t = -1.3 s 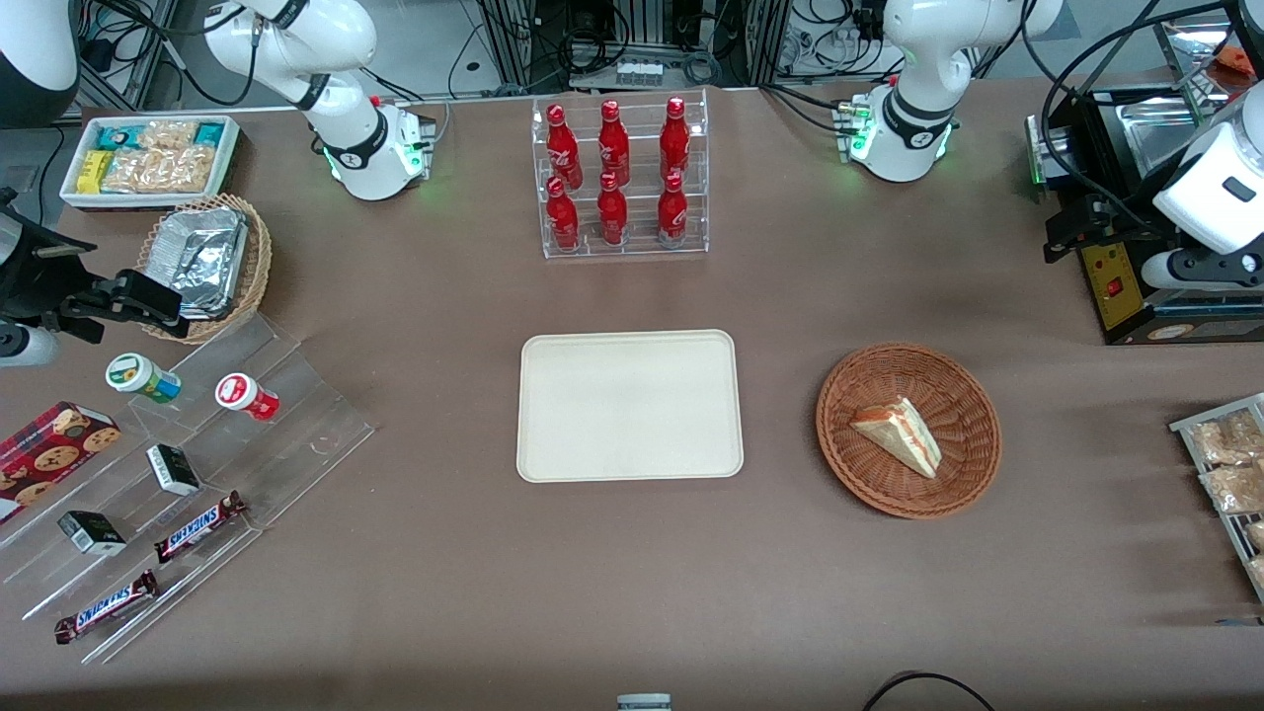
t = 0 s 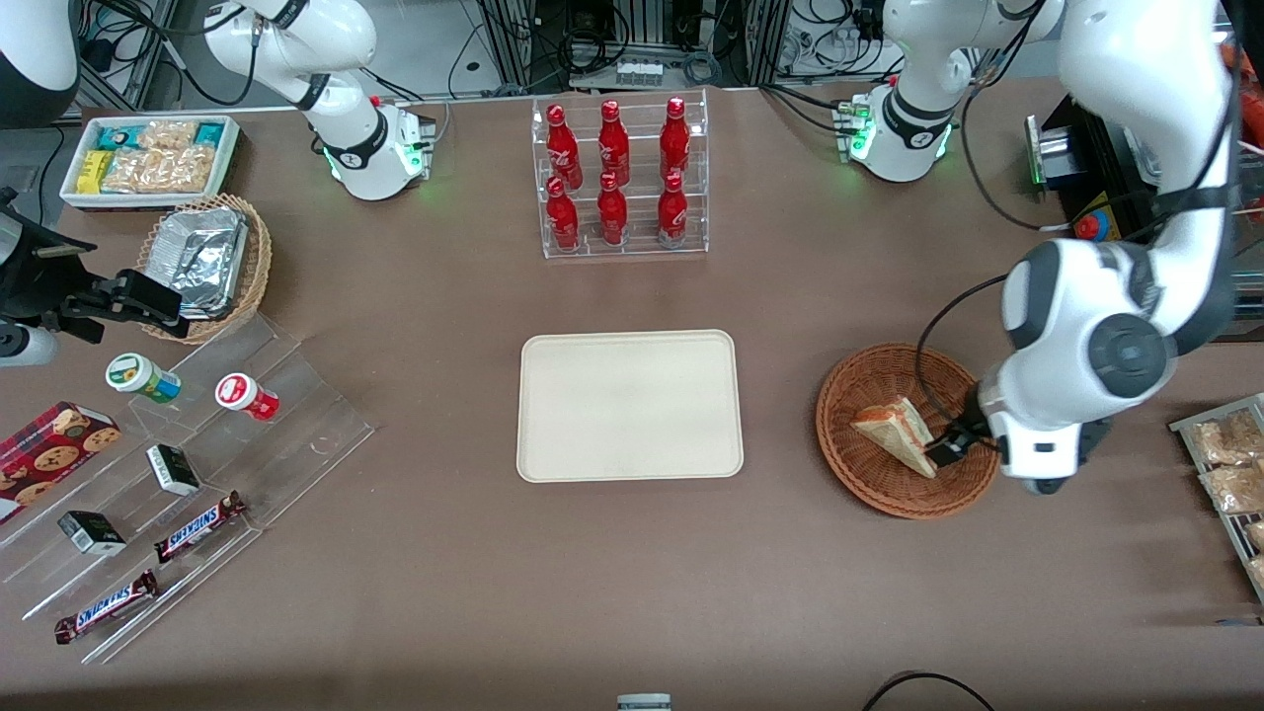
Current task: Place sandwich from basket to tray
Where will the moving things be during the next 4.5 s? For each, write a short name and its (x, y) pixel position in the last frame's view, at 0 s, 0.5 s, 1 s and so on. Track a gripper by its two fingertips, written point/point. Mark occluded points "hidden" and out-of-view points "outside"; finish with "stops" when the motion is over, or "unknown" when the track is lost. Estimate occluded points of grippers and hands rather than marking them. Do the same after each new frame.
triangular sandwich: (899, 434) (899, 434) (899, 434) (899, 432) (861, 419) (698, 411) (630, 402) stops
gripper: (934, 448)/(974, 404) (901, 452)/(931, 408) (886, 444)/(911, 401) (894, 429)/(903, 414) (866, 406)/(873, 399) (692, 376)/(701, 372) (623, 378)/(632, 377) (606, 386)/(638, 384) (666, 379)/(729, 362) (879, 339)/(950, 309)

